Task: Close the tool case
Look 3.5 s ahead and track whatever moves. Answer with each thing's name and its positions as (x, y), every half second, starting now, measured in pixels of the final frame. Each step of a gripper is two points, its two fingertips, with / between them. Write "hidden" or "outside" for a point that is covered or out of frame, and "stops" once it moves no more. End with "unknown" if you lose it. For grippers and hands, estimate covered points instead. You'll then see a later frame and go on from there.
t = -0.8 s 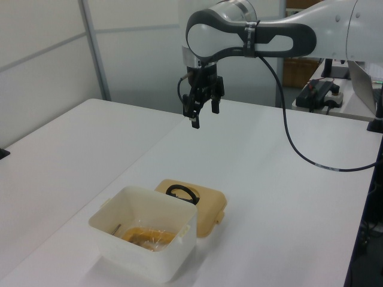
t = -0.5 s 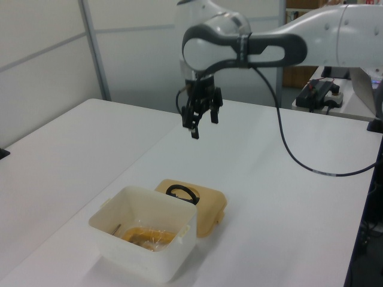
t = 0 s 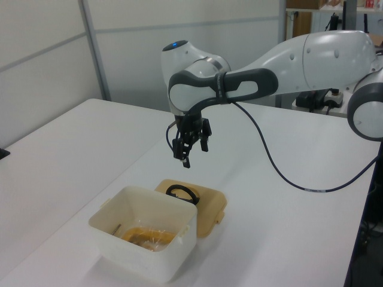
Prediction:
yellow tool case lid: (184, 206) (184, 206) (184, 206) (184, 206) (184, 204) (191, 184) (196, 166) (190, 167)
gripper: (205, 151)/(188, 166) (196, 165)/(180, 181) (188, 177)/(173, 194) (186, 184)/(175, 197) (182, 189)/(180, 192) (185, 171)/(184, 172) (197, 144)/(195, 145) (186, 150)/(184, 152)

